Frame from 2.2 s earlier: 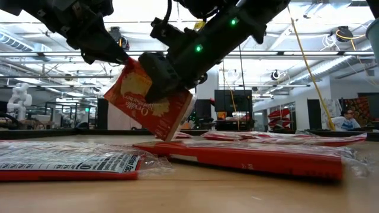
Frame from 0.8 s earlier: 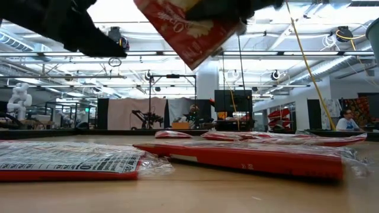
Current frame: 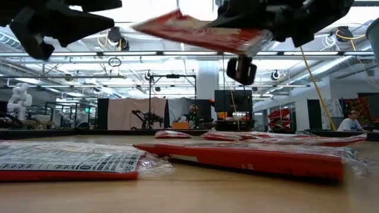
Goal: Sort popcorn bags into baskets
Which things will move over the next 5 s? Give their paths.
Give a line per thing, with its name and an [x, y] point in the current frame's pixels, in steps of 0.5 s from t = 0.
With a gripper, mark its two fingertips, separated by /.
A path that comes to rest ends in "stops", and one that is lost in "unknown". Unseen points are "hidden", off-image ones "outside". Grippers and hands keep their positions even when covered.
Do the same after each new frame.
red popcorn bag: [200, 33] [226, 47] [258, 30] [253, 28] [229, 34] [211, 56] [198, 89] [193, 98] [190, 104] [203, 94] [255, 39]
robot's left gripper: [122, 2]/[114, 22] [149, 0]/[135, 47] [192, 13]/[179, 70] [210, 41]/[206, 57] [194, 52]/[194, 54] [174, 58]/[174, 59] [176, 87]/[176, 88] [167, 101]/[166, 101] [166, 101]/[166, 101] [164, 99]/[161, 98] [167, 96]/[164, 96]
robot's right gripper: [201, 41]/[201, 44] [226, 52]/[227, 56] [243, 39]/[244, 44] [246, 34]/[246, 38] [232, 30]/[232, 48] [239, 39]/[242, 49] [221, 56]/[223, 59] [195, 80]/[197, 76] [188, 108]/[189, 106] [201, 98]/[201, 98] [249, 32]/[249, 32]

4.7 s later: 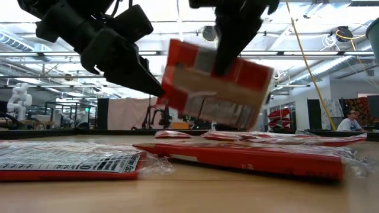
red popcorn bag: [215, 85] [281, 9] hidden hidden hidden hidden hidden hidden hidden hidden hidden
robot's left gripper: [168, 94]/[164, 95] [167, 95]/[165, 95] [168, 93]/[167, 92] [170, 91]/[169, 90] [171, 90]/[170, 89] [171, 90]/[170, 89] [171, 90]/[169, 89] [170, 90]/[169, 89] [168, 88]/[164, 86] stops
robot's right gripper: [217, 82]/[217, 82] outside outside outside outside outside outside outside outside outside outside

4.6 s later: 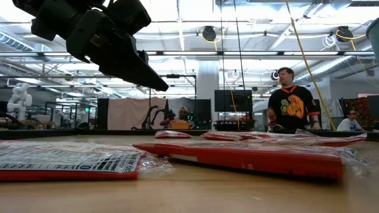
red popcorn bag: [246, 159] [246, 159] [246, 159] [246, 159] [246, 159] [246, 147] [246, 134] [232, 116] [160, 86] [149, 45] [152, 26]
red popcorn bag: [64, 161] [64, 161] [64, 161] [64, 161] [64, 161] [70, 159] [78, 156] [84, 154] stops
robot's left gripper: [168, 88]/[164, 86] [168, 88]/[164, 86] [169, 88]/[164, 86] [166, 87]/[160, 85] [149, 80]/[120, 89] [164, 119]/[138, 133] [175, 152]/[162, 160] [167, 91]/[167, 91] [150, 28]/[150, 28] outside outside
robot's right gripper: outside outside outside outside [356, 32]/[356, 32] outside [222, 11]/[222, 11] [209, 21]/[209, 21] [203, 54]/[204, 63] [183, 28]/[183, 52] [172, 27]/[172, 34]

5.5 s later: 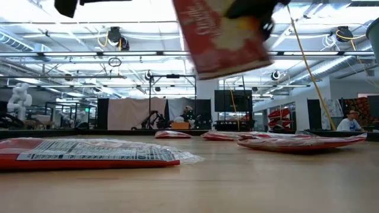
red popcorn bag: [84, 154] [84, 154] [84, 154] [84, 154] [84, 154] [84, 154] [84, 154] [84, 154] [84, 154] [91, 154] [118, 140]
robot's left gripper: outside outside/[136, 5] [137, 4]/[140, 11] [143, 7]/[145, 12] [142, 8]/[145, 14] [148, 13]/[150, 18] [124, 54]/[116, 57] [6, 44]/outside outside outside [19, 163]/[12, 166]
robot's right gripper: [224, 24]/[224, 27] outside outside outside outside outside outside/[372, 14] outside [188, 27]/[192, 34] [181, 46]/[185, 52] [181, 46]/[185, 52]

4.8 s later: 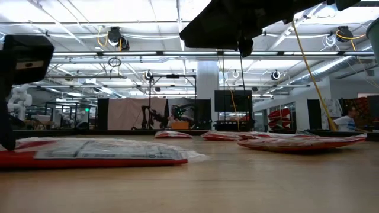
red popcorn bag: [95, 153] [153, 119] [171, 111] [179, 108] [178, 109] [178, 109] [177, 111] [176, 113] [175, 113] [183, 103] [195, 87]
robot's left gripper: [16, 157]/outside [74, 99]/[74, 99] [136, 62]/[136, 62] [140, 68]/[140, 68] [139, 70]/[139, 70] [139, 71]/[139, 71] [143, 66]/[142, 66] [161, 63]/[156, 60] [160, 94]/[156, 95] [166, 88]/[165, 88] [194, 28]/[194, 26]
robot's right gripper: [181, 46]/[185, 52] [181, 46]/[185, 52] [183, 43]/[188, 48] [167, 70]/[177, 79] [166, 79]/[175, 85] [174, 94]/[181, 97] [180, 105]/[181, 105] [178, 105]/[178, 105] [177, 104]/[178, 105] [200, 80]/[202, 84] [261, 24]/[262, 36]

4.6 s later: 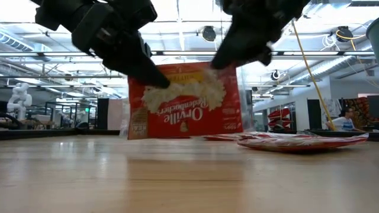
red popcorn bag: [185, 101] [198, 84] [210, 68] [220, 54] [255, 32] hidden hidden hidden hidden hidden hidden
robot's left gripper: [169, 84]/[169, 84] [196, 21]/[196, 19] [203, 34]/[203, 33] [200, 43]/[201, 42] [201, 35]/[200, 29] [200, 30]/[198, 10] [197, 32]/[194, 17] [197, 31]/[194, 17] [197, 31]/[195, 17] [200, 25]/[198, 10] [202, 31]/[201, 19]
robot's right gripper: [213, 73]/[216, 78] [271, 15]/[271, 29] outside/[233, 9] [240, 46]/[239, 51] [259, 33]/[259, 33] outside outside outside outside outside [322, 60]/[325, 72]

